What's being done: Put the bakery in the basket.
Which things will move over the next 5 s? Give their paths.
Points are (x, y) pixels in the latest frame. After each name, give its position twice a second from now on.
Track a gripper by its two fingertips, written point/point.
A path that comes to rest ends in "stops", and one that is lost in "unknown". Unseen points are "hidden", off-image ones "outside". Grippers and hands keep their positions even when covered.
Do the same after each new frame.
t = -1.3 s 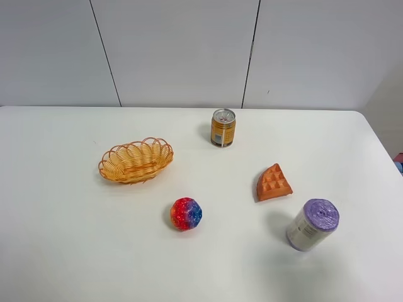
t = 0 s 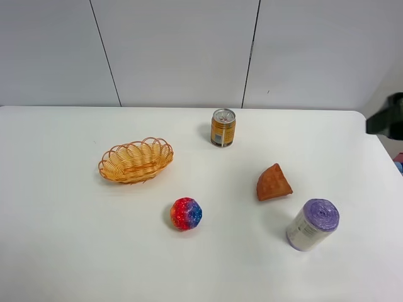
orange-brown waffle wedge: (273, 184) (273, 184) (274, 184) (272, 180) (238, 123) (157, 120) (144, 140) (140, 155) stops
black robot gripper: (370, 131)/(394, 138) (298, 157)/(333, 157) (260, 175)/(295, 173) (257, 176)/(287, 174) (225, 117)/(254, 114) (141, 115)/(169, 107) (121, 128)/(155, 118) (120, 105)/(162, 93) (130, 47)/(179, 32) outside outside

